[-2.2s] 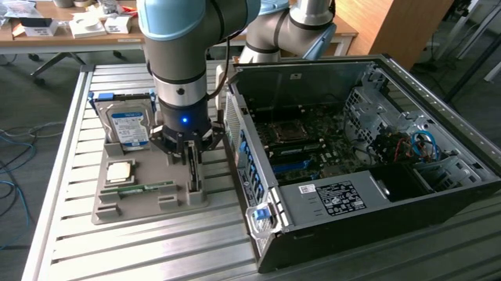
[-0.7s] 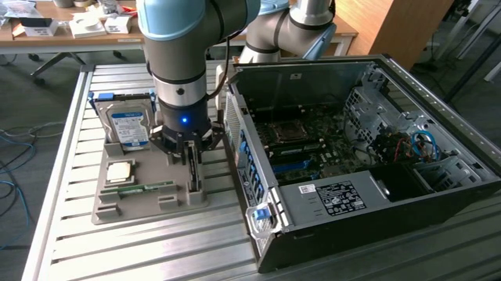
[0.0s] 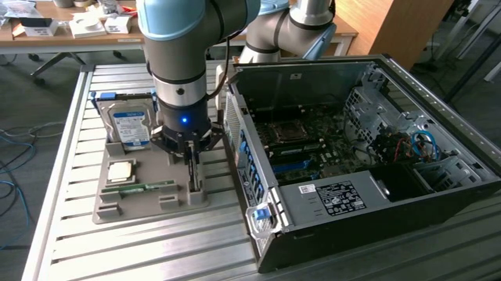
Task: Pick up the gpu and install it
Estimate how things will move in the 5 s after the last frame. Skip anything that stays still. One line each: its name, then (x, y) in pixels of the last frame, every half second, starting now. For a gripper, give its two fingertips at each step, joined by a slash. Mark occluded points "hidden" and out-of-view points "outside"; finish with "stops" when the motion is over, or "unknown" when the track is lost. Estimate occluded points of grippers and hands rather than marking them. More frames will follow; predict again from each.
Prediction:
gripper: (196, 158)/(188, 158) (196, 158)/(188, 158) (196, 157)/(188, 158) (196, 157)/(188, 158) (196, 157)/(188, 158) (196, 157)/(188, 158) (196, 157)/(188, 158) (196, 156)/(187, 157) (195, 154)/(187, 155) (195, 151)/(187, 152) (195, 147)/(186, 148)

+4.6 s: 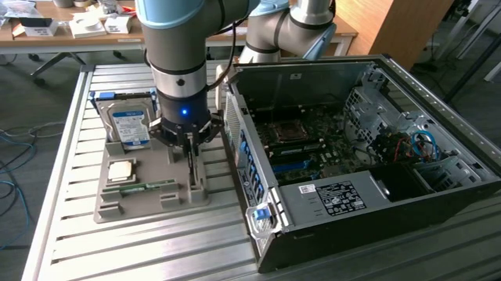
graphics card: (192, 157) (191, 154) (190, 149) (190, 144) (189, 140) (188, 133) (188, 126) (187, 121) (187, 114) (187, 107) (186, 101)
gripper: (195, 150)/(187, 151) (194, 146)/(186, 147) (194, 142)/(186, 143) (194, 137)/(185, 138) (193, 131)/(184, 132) (193, 125)/(184, 125) (192, 119)/(183, 119) (192, 113)/(182, 114) (191, 107)/(182, 108) (191, 101)/(181, 101) (190, 94)/(180, 95)

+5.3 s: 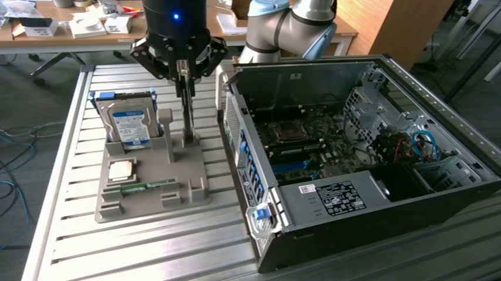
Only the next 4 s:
graphics card: (186, 98) (186, 96) (186, 93) (186, 89) (186, 88) stops

